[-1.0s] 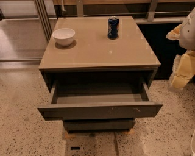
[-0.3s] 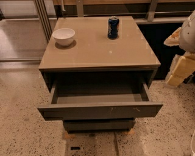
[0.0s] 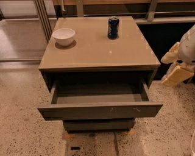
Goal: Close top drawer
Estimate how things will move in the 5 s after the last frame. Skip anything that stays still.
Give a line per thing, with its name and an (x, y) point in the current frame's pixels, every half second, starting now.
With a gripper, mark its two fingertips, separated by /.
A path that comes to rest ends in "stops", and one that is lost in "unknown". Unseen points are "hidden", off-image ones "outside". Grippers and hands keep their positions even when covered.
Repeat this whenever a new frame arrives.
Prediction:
gray top drawer: (100, 102) (100, 102) (100, 102) (100, 102) (100, 102) (100, 102) (100, 102) (100, 102) (100, 102) (100, 99) (99, 96)
robot gripper with yellow fingers: (161, 61)/(162, 83) (150, 83)/(151, 89) (140, 98)/(141, 101) (139, 100)/(140, 104) (138, 105)/(139, 109) (134, 116)/(136, 120) (134, 116)/(136, 119) (133, 114)/(134, 117) (132, 109)/(132, 112) (131, 106)/(132, 109) (132, 103)/(132, 106)

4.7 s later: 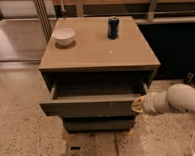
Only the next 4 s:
gray top drawer: (100, 98) (99, 95) (99, 92) (99, 89) (99, 86) (99, 85) stops
robot gripper with yellow fingers: (132, 105)/(132, 108) (133, 101)/(133, 104) (133, 96)/(133, 100) (133, 92)/(132, 95) (132, 88)/(132, 91) (131, 87)/(131, 89) (132, 88)/(131, 91) (132, 91)/(132, 94) (133, 93)/(133, 96)

